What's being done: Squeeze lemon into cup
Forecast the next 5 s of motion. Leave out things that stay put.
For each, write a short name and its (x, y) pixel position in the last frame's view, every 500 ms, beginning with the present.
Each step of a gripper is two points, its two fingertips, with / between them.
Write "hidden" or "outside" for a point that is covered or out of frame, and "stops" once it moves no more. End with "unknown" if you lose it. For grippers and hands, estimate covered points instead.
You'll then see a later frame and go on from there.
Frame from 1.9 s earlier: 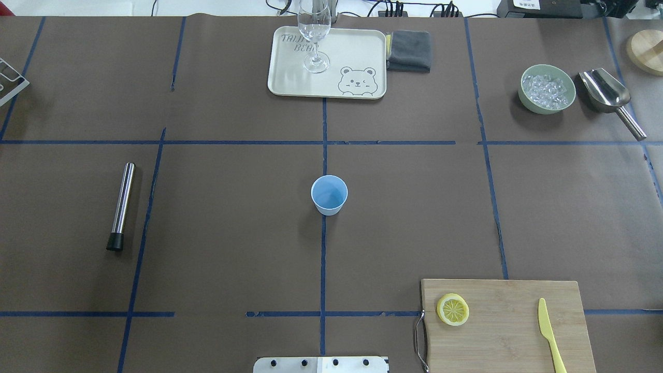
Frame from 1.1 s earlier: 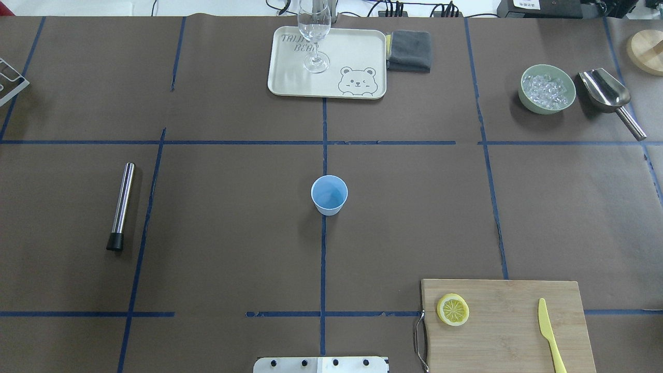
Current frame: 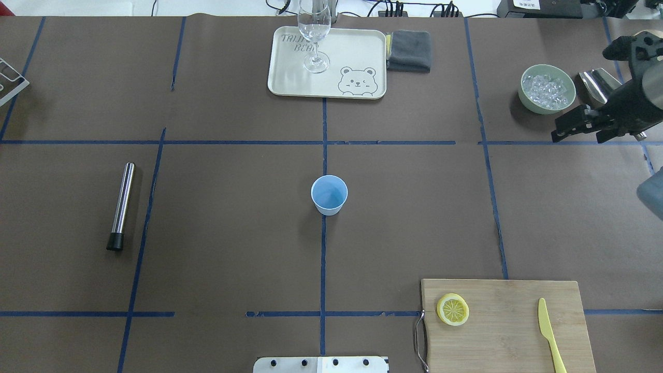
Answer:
robot's left gripper: outside outside/(25, 118) (25, 120)/(64, 124) (56, 129)/(95, 132) (69, 133)/(107, 135) stops
robot's right gripper: (540, 145)/(582, 146) (476, 186)/(518, 191) (441, 235)/(483, 239) (424, 271)/(465, 274) (424, 291)/(465, 293) (431, 295)/(472, 298) (431, 302)/(472, 304) (430, 303)/(471, 305) (432, 305)/(468, 306) (436, 304)/(467, 305) (437, 304)/(465, 305)

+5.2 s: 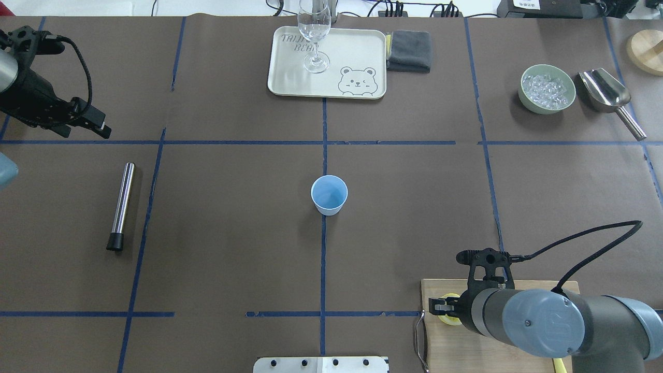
lemon slice: (453, 309) (453, 308) (454, 299) (459, 277) (422, 237) (384, 215) (347, 196) (326, 181) (325, 181) (325, 183) (328, 187)
robot's right gripper: (438, 304)/(465, 305) (436, 303)/(464, 304) (437, 295)/(465, 297) (441, 271)/(467, 274) (410, 231)/(437, 236) (364, 203)/(389, 209) (330, 187)/(355, 193) (316, 175)/(340, 182) (315, 176)/(339, 182) (315, 178)/(339, 184) (317, 178)/(343, 185)

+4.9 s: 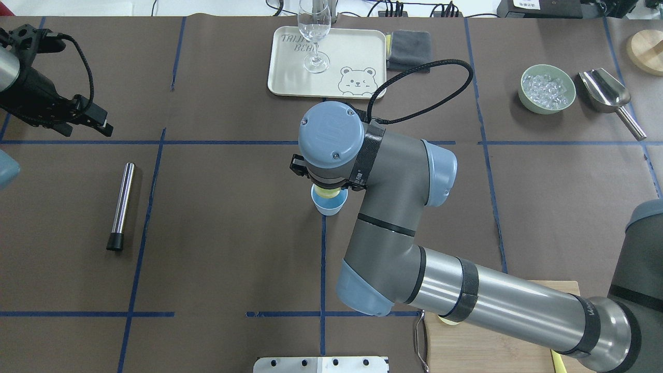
lemon slice: (327, 184) (329, 195) stops
steel muddler with black tip: (121, 207) (121, 207) (121, 207) (121, 207) (121, 207) (121, 207) (121, 207) (121, 207) (121, 207) (121, 206) (124, 192)
robot's left gripper: (72, 132)/(110, 133) (72, 132)/(110, 133) (79, 135)/(117, 136) (85, 154)/(123, 153) (96, 181)/(134, 178) (111, 198)/(149, 196) (109, 201)/(146, 199) (105, 199)/(142, 198) (108, 200)/(139, 199) (120, 201)/(131, 201) (121, 191)/(133, 191)
robot's right gripper: (317, 178)/(343, 185) (313, 177)/(350, 186) (326, 163)/(367, 174) (397, 130)/(440, 137) (454, 104)/(499, 108) (473, 96)/(518, 100) stops

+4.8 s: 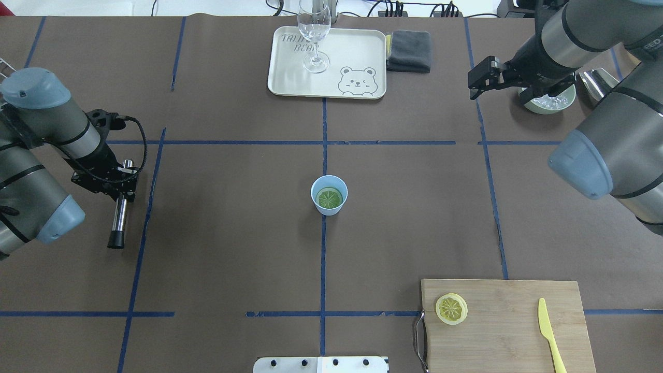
steel muddler with black tip: (122, 204) (127, 174) (144, 127) (168, 93) (198, 72) (228, 51) (266, 61) (290, 100) (304, 122) (317, 143) (327, 161)
robot's left gripper: (120, 199)/(132, 199) (126, 172)/(138, 173) (136, 109)/(149, 110) (174, 82)/(187, 83) (184, 39)/(198, 40) (224, 42)/(237, 44) (264, 53)/(278, 56) (287, 94)/(302, 99) (303, 124)/(317, 130) (311, 143)/(325, 148) (323, 152)/(337, 157)
robot's right gripper: (473, 96)/(518, 100) (473, 97)/(519, 101) (475, 99)/(521, 104) (487, 104)/(532, 109) (529, 105)/(575, 108) (627, 108)/outside outside outside stops

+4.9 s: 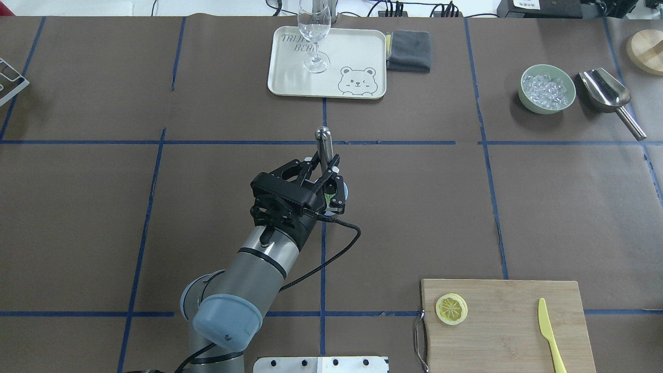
steel muddler with black tip: (327, 161) (327, 164) (327, 167) (326, 173) (327, 173) (329, 166) (304, 150) (280, 134) (257, 126) (244, 137) (191, 175)
robot's left gripper: (322, 151)/(336, 156) (324, 155)/(337, 160) (322, 160)/(335, 165) (321, 165)/(334, 170) (321, 166)/(333, 171) (327, 157)/(340, 162) (325, 124)/(339, 131) (279, 112)/(291, 121) (257, 115)/(269, 124) (237, 140)/(248, 146) (187, 173)/(199, 176)

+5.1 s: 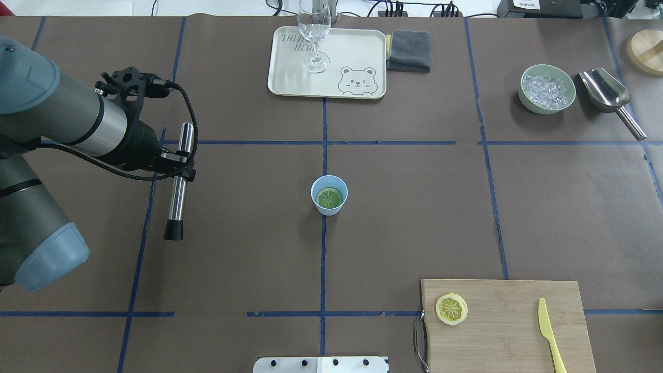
steel muddler with black tip: (180, 182) (155, 191) (109, 198) (73, 194) (60, 188) (62, 188) (65, 189) stops
robot's left gripper: (181, 174)/(193, 176) (150, 185)/(163, 186) (111, 202)/(123, 206) (65, 183)/(78, 185) (58, 181)/(70, 182) (60, 181)/(73, 183) (56, 181)/(77, 183) (46, 170)/(86, 174) outside/(44, 109) outside outside

